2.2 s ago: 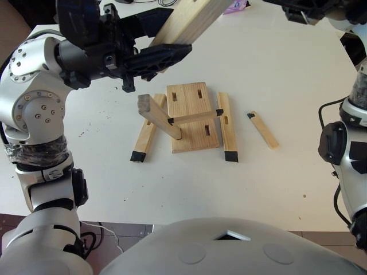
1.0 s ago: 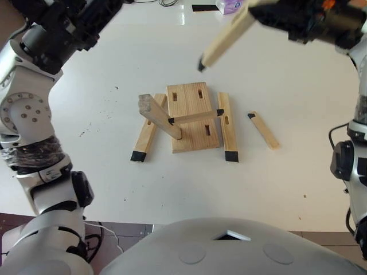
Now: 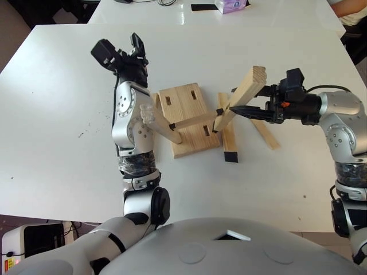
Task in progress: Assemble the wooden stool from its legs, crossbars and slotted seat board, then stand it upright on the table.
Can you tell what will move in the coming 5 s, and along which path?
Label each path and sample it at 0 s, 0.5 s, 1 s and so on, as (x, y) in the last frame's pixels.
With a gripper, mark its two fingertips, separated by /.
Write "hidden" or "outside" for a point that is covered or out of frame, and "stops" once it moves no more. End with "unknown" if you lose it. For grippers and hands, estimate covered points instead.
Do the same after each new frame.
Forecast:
wooden stool leg: (159, 124) (157, 126) (157, 126) (157, 126) (157, 126) (157, 126) (158, 126) (159, 122) (158, 119) (155, 120) (152, 119)
wooden stool leg: (241, 97) (240, 100) (242, 103) (251, 104) (251, 105) (247, 106) (245, 104) (241, 98) (235, 95) (230, 98) (224, 100)
wooden crossbar with two black ends: (196, 120) (193, 120) (193, 120) (193, 120) (193, 120) (193, 120) (195, 120) (195, 117) (194, 116) (192, 117) (189, 115)
left gripper: (134, 33)/(132, 38) (48, 34)/(49, 40) (36, 45)/(37, 50) (40, 54)/(40, 58) (44, 52)/(44, 57) (48, 49)/(48, 54) (53, 50)/(53, 54) (60, 55)/(60, 59) (70, 56)/(69, 61) (89, 51)/(88, 56) (81, 28)/(79, 31)
right gripper: (229, 108)/(232, 91) (230, 111)/(232, 93) (231, 112)/(234, 95) (243, 114)/(245, 97) (243, 116)/(244, 98) (240, 117)/(239, 99) (238, 115)/(235, 98) (234, 109)/(230, 92) (229, 106)/(224, 90) (224, 109)/(219, 93) (219, 111)/(213, 96)

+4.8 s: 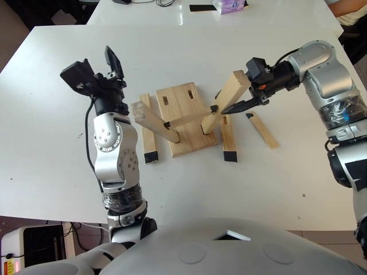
slotted wooden seat board: (186, 119) (185, 115) (188, 103) (190, 103) (189, 103) (187, 102) (189, 102) (200, 101) (205, 103) stops
wooden stool leg: (154, 121) (149, 116) (152, 96) (151, 92) (148, 92) (146, 91) (148, 90) (163, 87) (173, 93) (173, 89) (172, 88)
wooden stool leg: (227, 101) (221, 98) (221, 91) (220, 90) (218, 88) (215, 87) (216, 86) (232, 89) (241, 89) (239, 88) (238, 89)
wooden stool leg: (228, 127) (228, 127) (228, 127) (228, 127) (228, 127) (228, 127) (228, 127) (228, 128) (235, 128) stops
wooden crossbar with two black ends: (191, 117) (186, 112) (186, 98) (186, 97) (184, 97) (182, 97) (183, 96) (197, 96) (206, 99) (205, 96) (204, 96)
left gripper: (107, 46)/(106, 52) (41, 0)/(38, 0) (208, 13)/(190, 8) (200, 89)/(191, 86) (199, 92)/(192, 90) (198, 89)/(193, 88) (166, 73)/(162, 72) (9, 0)/(3, 0) (161, 84)/(158, 82) stops
right gripper: (221, 113)/(215, 97) (216, 109)/(211, 94) (214, 101)/(214, 87) (212, 100)/(213, 85) (210, 99)/(211, 84) (207, 98)/(209, 84) (208, 98)/(210, 83) (224, 99)/(225, 84) (233, 100)/(233, 85) (231, 98)/(232, 84) (229, 99)/(230, 84)

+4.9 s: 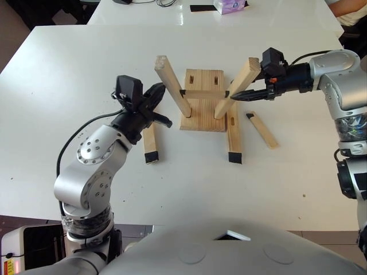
slotted wooden seat board: (204, 100) (202, 106) (204, 106) (203, 106) (202, 106) (201, 106) (200, 108) stops
wooden stool leg: (173, 86) (171, 94) (174, 94) (174, 94) (174, 94) (173, 95) (171, 99) (171, 102) stops
wooden stool leg: (238, 87) (239, 95) (242, 94) (242, 94) (241, 94) (239, 93) (238, 96) (239, 99) stops
wooden crossbar with two black ends: (205, 94) (204, 103) (207, 102) (207, 101) (206, 101) (205, 101) (203, 105) (204, 107) stops
left gripper: (165, 84)/(162, 82) (156, 86)/(154, 84) (133, 101)/(130, 100) (138, 102)/(136, 101) (151, 98)/(148, 98) (163, 95)/(160, 94) (156, 95)/(154, 94) (124, 38)/(120, 38) (191, 1)/(186, 1) (176, 4)/(172, 4) (143, 17)/(140, 16)
right gripper: (230, 97)/(231, 82) (224, 110)/(225, 88) (244, 110)/(255, 95) (248, 105)/(257, 94) (247, 99)/(253, 92) (246, 93)/(249, 90) (250, 89)/(253, 86) (277, 33)/(281, 31) (245, 0)/(249, 0) (251, 0)/(256, 0) (266, 9)/(270, 8)

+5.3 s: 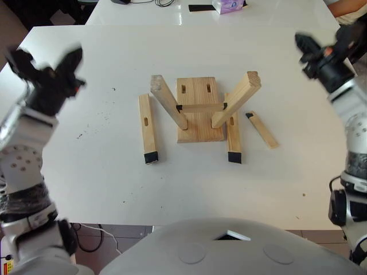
slotted wooden seat board: (200, 109) (200, 109) (201, 112) (199, 111) (198, 111) (198, 112) (198, 111) (197, 111) (195, 114) (193, 118) (190, 123)
wooden stool leg: (169, 101) (169, 101) (165, 99) (153, 83) (149, 69) (150, 66) (151, 66) (151, 64) (164, 58) (184, 54) (190, 56)
wooden stool leg: (237, 99) (237, 99) (234, 106) (203, 111) (176, 111) (172, 111) (172, 110) (167, 109) (152, 99) (143, 80) (139, 76)
wooden stool leg: (150, 128) (150, 128) (150, 128) (150, 128) (150, 128) (149, 128) (148, 128) (147, 126) (146, 124) (143, 121) (143, 121)
wooden stool leg: (233, 128) (233, 128) (233, 128) (232, 128) (232, 127) (233, 127) (233, 127) (233, 129) (237, 139) stops
wooden crossbar with two black ends: (202, 108) (202, 108) (199, 110) (180, 103) (165, 93) (163, 91) (164, 91) (162, 89) (164, 84) (168, 76) (168, 75)
wooden crossbar with one black end: (263, 130) (263, 130) (263, 130) (263, 130) hidden hidden (269, 136) (271, 139) (278, 148) stops
left gripper: (81, 48)/(79, 46) (170, 121)/(168, 118) (187, 125)/(185, 123) (171, 107)/(169, 105) (162, 95)/(160, 93) (172, 115)/(170, 113) (183, 137)/(181, 136) (182, 138)/(181, 136) (181, 131)/(179, 129) (179, 118)/(177, 116) (171, 108)/(169, 106)
right gripper: (295, 36)/(298, 33) (237, 86)/(239, 83) (210, 104)/(211, 103) (203, 119)/(203, 116) (199, 116)/(200, 114) (211, 98)/(212, 96) (223, 85)/(224, 83) (217, 98)/(218, 96) (220, 109)/(221, 107) (213, 125)/(214, 123) (219, 120)/(220, 118)

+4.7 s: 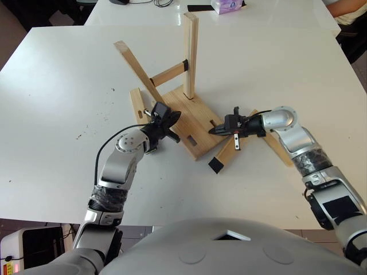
wooden stool leg: (190, 55) (190, 57) (193, 56) (201, 56) (221, 60) (225, 63) stops
wooden stool leg: (139, 76) (139, 76) (142, 75) (150, 70) (165, 60) (169, 60) stops
wooden crossbar with two black ends: (169, 74) (167, 75) (170, 74) (177, 71) (193, 69) (197, 70) stops
left gripper: (181, 113)/(179, 111) (164, 105)/(162, 103) (178, 149)/(176, 146) (176, 133)/(174, 131) (172, 127)/(170, 125) (163, 110)/(161, 108) (138, 78)/(136, 77) (104, 61)/(101, 61) (85, 53)/(83, 54) (91, 59)/(88, 60) (95, 62)/(93, 64)
right gripper: (208, 132)/(209, 131) (227, 112)/(227, 109) (224, 113)/(225, 110) (218, 121)/(218, 119) (218, 130)/(218, 128) (233, 118)/(234, 116) (263, 105)/(266, 101) (276, 134)/(283, 127) (284, 154)/(292, 146) (282, 161)/(289, 152) (283, 168)/(288, 158)

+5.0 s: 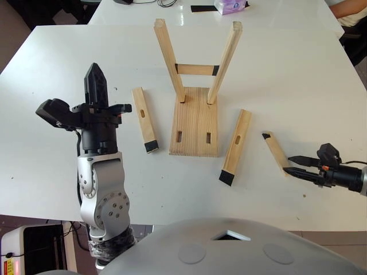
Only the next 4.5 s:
wooden crossbar with one black end: (277, 154) (274, 152) (274, 135) (275, 99) hidden (249, 7) (231, 11) (212, 20) (209, 30) (205, 35)
left gripper: (95, 62)/(93, 64) (99, 64)/(97, 65) (104, 63)/(102, 63) (110, 60)/(108, 61) (120, 24)/(118, 25) (163, 7)/(154, 7) (192, 0)/(176, 0) (203, 1)/(183, 0) (203, 3)/(184, 0) (204, 4)/(186, 0)
right gripper: (283, 168)/(288, 158) (276, 174)/(284, 163) (276, 153)/(285, 144) (282, 116)/(289, 110) (318, 0)/(325, 0) (274, 26)/(280, 17) (244, 42)/(249, 27) (234, 52)/(236, 36) (235, 64)/(236, 49) (234, 69)/(234, 54)

